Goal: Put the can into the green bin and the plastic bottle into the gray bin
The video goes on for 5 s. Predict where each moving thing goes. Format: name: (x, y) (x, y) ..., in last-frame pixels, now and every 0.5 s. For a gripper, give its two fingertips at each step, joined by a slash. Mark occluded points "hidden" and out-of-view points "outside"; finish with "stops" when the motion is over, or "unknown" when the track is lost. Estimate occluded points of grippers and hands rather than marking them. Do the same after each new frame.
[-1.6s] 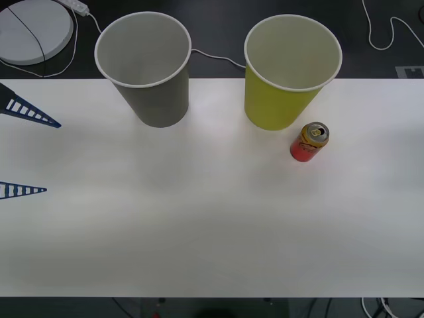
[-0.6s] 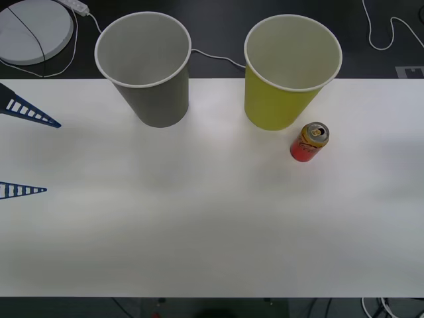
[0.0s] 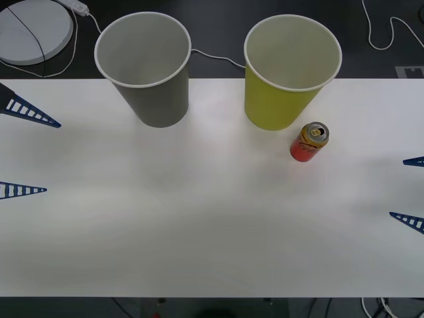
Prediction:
robot's right gripper: (395, 213)/(406, 164) (372, 211)/(395, 169) (352, 203)/(384, 176) (341, 194)/(377, 180) (324, 184)/(363, 175) (311, 184)/(348, 174) (300, 181)/(336, 170) (293, 170)/(329, 159) (288, 158)/(323, 149) (283, 149)/(319, 141) (279, 143)/(314, 134)

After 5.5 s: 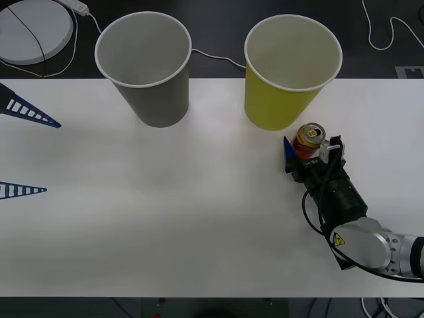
red and yellow Coca-Cola can: (307, 142) (306, 141) (309, 144) (324, 142) (346, 137) (377, 128) (410, 98) (415, 62) (365, 37) (314, 27) (298, 33)
robot's right gripper: (284, 140)/(309, 134) (292, 138)/(301, 135) (296, 143)/(304, 140) (308, 144)/(315, 139) (329, 143)/(335, 137) (356, 137)/(364, 132) (393, 111)/(401, 105) (399, 79)/(407, 72) (349, 51)/(357, 43) (299, 42)/(306, 33) (291, 42)/(305, 22)

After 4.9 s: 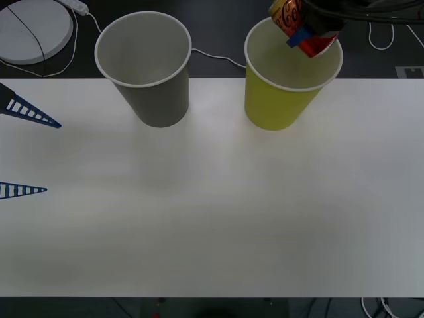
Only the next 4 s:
red and yellow Coca-Cola can: (303, 23) (272, 85) (263, 81) stops
robot's right gripper: (291, 40)/(303, 25) (291, 47)/(320, 6) (312, 58)/(339, 13) (350, 93)/(372, 43) (380, 146)/(391, 89) (398, 176)/(400, 118) (415, 193)/(414, 135) outside outside

